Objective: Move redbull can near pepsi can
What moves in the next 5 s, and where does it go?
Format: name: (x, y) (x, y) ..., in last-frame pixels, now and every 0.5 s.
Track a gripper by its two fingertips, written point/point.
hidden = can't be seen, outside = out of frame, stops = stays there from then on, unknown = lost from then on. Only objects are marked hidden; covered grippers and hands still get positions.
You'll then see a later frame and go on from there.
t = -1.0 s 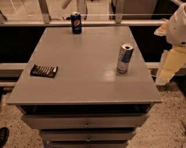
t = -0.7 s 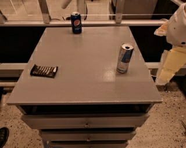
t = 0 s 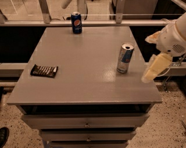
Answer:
silver and blue Red Bull can: (125, 58) (124, 58) (124, 58) (123, 57) (120, 56) (119, 48) (120, 40) (115, 30) (109, 23) (96, 21) (81, 21)
white robot gripper with yellow fingers: (144, 80)/(146, 40) (134, 78)/(138, 43) (123, 75)/(129, 46) (115, 70)/(122, 48) (113, 58)/(118, 49) (112, 50)/(117, 40) (113, 42)/(117, 32) (108, 31)/(113, 23) (102, 23)/(107, 17) (90, 20)/(95, 15) (75, 19)/(80, 16)

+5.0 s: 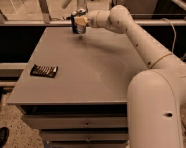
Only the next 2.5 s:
silver and blue Red Bull can: (81, 21) (83, 24) (85, 25) stops
white robot gripper with yellow fingers: (75, 19)/(80, 16) (77, 21)/(82, 18) (78, 23)/(83, 20) (78, 23)/(83, 20) (79, 26)/(86, 19) (80, 29)/(90, 19)

